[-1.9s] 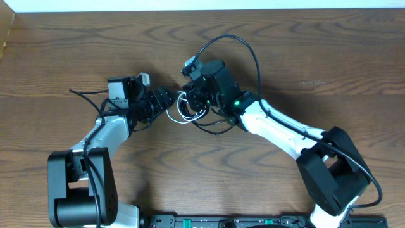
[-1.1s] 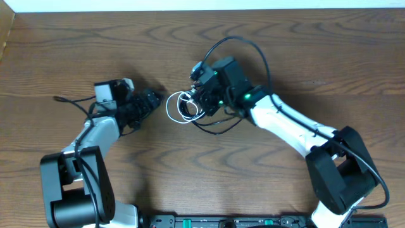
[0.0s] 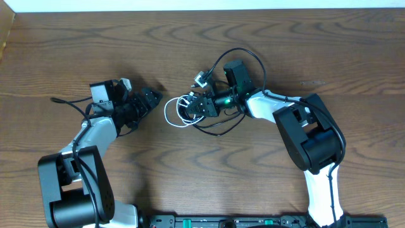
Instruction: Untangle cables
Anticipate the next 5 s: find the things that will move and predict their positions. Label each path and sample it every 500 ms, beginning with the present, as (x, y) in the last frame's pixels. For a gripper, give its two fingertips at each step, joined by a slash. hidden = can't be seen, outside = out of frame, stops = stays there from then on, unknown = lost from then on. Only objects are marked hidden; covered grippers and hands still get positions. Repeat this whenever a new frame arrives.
white cable: (184, 111) (184, 111) (184, 108) (190, 94) (198, 81) (195, 94) (198, 86) (203, 73) (210, 67) (214, 79) (208, 88)
black cable: (207, 112) (207, 112) (207, 112) (210, 105) (214, 97) (209, 103) (214, 101) (221, 91) (229, 90) (233, 98) (229, 97)
robot's left gripper: (145, 110)/(161, 95) (145, 110)/(161, 95) (157, 96)/(171, 89) (159, 97)/(173, 91) (155, 99)/(171, 92) (154, 102)/(169, 93) stops
robot's right gripper: (187, 110)/(188, 109) (185, 116)/(187, 112) (179, 94)/(179, 94) (185, 82)/(185, 82) (202, 39)/(202, 39) (199, 67)/(199, 67) (200, 53)/(200, 53) (201, 44)/(201, 44) (200, 23)/(200, 23) (207, 32)/(207, 32) (204, 57)/(204, 57)

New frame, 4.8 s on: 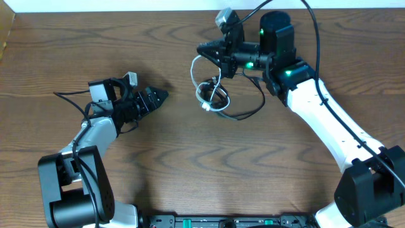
white cable: (209, 86) (206, 90) (205, 99) (207, 107) (208, 111) (208, 111) (206, 111) (204, 112) stops
robot's left gripper: (153, 102)/(167, 93) (154, 101)/(168, 93) (153, 101)/(168, 93) (154, 101)/(168, 93) (154, 101)/(168, 93) (154, 101)/(168, 93) (154, 101)/(168, 93) (154, 101)/(168, 93) (154, 101)/(168, 93) (154, 100)/(169, 92) (141, 108)/(157, 95)
robot's right gripper: (198, 50)/(198, 50) (199, 62)/(199, 62) (177, 41)/(177, 41) (173, 56)/(178, 46) (197, 84)/(214, 72) (196, 101)/(211, 90) (192, 111)/(204, 103) (194, 112)/(199, 109) (182, 101)/(182, 101) (177, 71)/(177, 71) (167, 107)/(167, 107)

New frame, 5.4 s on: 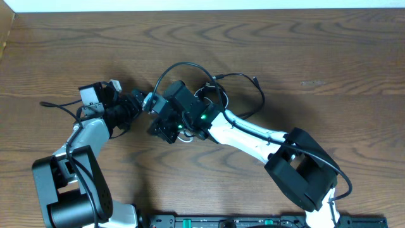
white cable: (202, 112) (201, 112) (201, 112) (201, 112) (201, 112) (201, 113) (201, 114) (208, 115) (216, 116) (220, 116) (225, 116)
black cable: (227, 99) (227, 99) (227, 99) (227, 99) (227, 99) (227, 102) (228, 105) (238, 106) (246, 106) (250, 103) (253, 101)
robot's left gripper: (136, 110)/(151, 96) (136, 111)/(151, 96) (157, 100)/(158, 100) (187, 100)/(194, 98) (207, 106)/(216, 104) (193, 113)/(202, 110) (200, 105)/(201, 105) (216, 99)/(217, 99) (227, 97)/(228, 97) (224, 89)/(225, 89) (229, 90)/(230, 90)
robot's right gripper: (148, 132)/(150, 129) (154, 116)/(165, 102) (225, 88)/(236, 84) (262, 87)/(272, 86) (274, 91)/(286, 91) (272, 91)/(285, 91) (270, 91)/(283, 91) (264, 90)/(265, 90) (251, 91)/(252, 91) (244, 93)/(246, 93) (249, 92)/(263, 90)

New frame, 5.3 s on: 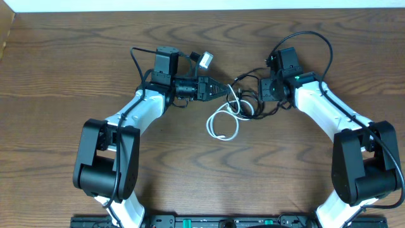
white cable: (228, 115) (240, 118) (233, 119) (233, 119) (232, 119) (231, 119) (230, 119) (230, 118) (228, 117) stops
black cable: (255, 100) (253, 100) (246, 102) (246, 102) (246, 102) (246, 102) (246, 102) (246, 101) (245, 99) (242, 98) (239, 92)
robot's left gripper: (230, 91)/(230, 91) (217, 101)/(218, 101) (192, 110)/(202, 107) (193, 100)/(208, 99) (233, 114)/(243, 121) (247, 113)/(253, 119) (251, 119)/(256, 124) (248, 120)/(255, 126) (245, 117)/(254, 124) (248, 116)/(248, 117) (245, 97)/(246, 97)
robot's right gripper: (261, 90)/(278, 89) (267, 89)/(285, 88) (257, 91)/(264, 91) (251, 95)/(262, 94) (288, 89)/(301, 94) (288, 89)/(301, 94) (288, 89)/(301, 94) (287, 89)/(301, 94) (287, 89)/(301, 94) (283, 88)/(297, 94) (265, 86)/(276, 88)

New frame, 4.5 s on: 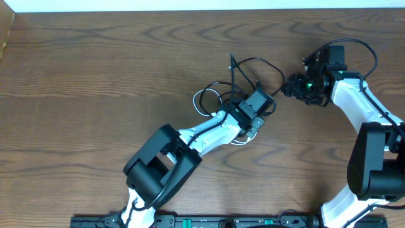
white cable: (225, 117) (226, 116) (228, 115) (229, 115) (231, 116) (233, 116) (233, 114) (231, 113) (226, 112) (218, 111) (214, 108)
black cable: (242, 98) (239, 92) (237, 87) (238, 87) (241, 88) (243, 87) (247, 87) (243, 88) (228, 90) (217, 91) (215, 91)
robot's left gripper: (248, 116)/(248, 117) (245, 97)/(246, 97) (235, 86)/(235, 86) (235, 85)/(236, 85) (247, 93)/(247, 93) (236, 95)/(237, 95) (216, 96)/(217, 96) (204, 98)/(209, 98) (169, 104)/(186, 102) (147, 107)/(168, 97) (123, 116)/(144, 103)
robot's right gripper: (283, 88)/(297, 94) (265, 86)/(276, 88) (251, 89)/(260, 90) (240, 93)/(251, 97) (244, 93)/(251, 96) (273, 92)/(273, 92) (283, 89)/(294, 94) (277, 88)/(294, 96) (260, 90)/(279, 95) (242, 94)/(262, 97) (236, 96)/(258, 97)

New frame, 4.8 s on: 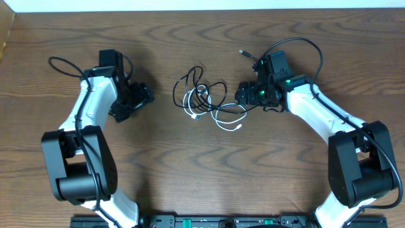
robot's left gripper: (132, 113)/(152, 100) (122, 116)/(143, 103) (120, 118)/(145, 103) (126, 99)/(136, 93) (131, 100)/(132, 99) (133, 100)/(134, 99) (147, 94)/(148, 93) (163, 90)/(179, 86) (165, 89)/(183, 84) (138, 97)/(160, 88) (142, 92)/(162, 83)
robot's right gripper: (237, 96)/(258, 98) (236, 95)/(262, 96) (236, 94)/(262, 95) (229, 101)/(254, 101) (228, 99)/(253, 99) (226, 93)/(251, 92) (224, 89)/(247, 91) (220, 94)/(220, 94) (191, 109)/(191, 109) (193, 105)/(199, 104) (199, 103)/(209, 101)

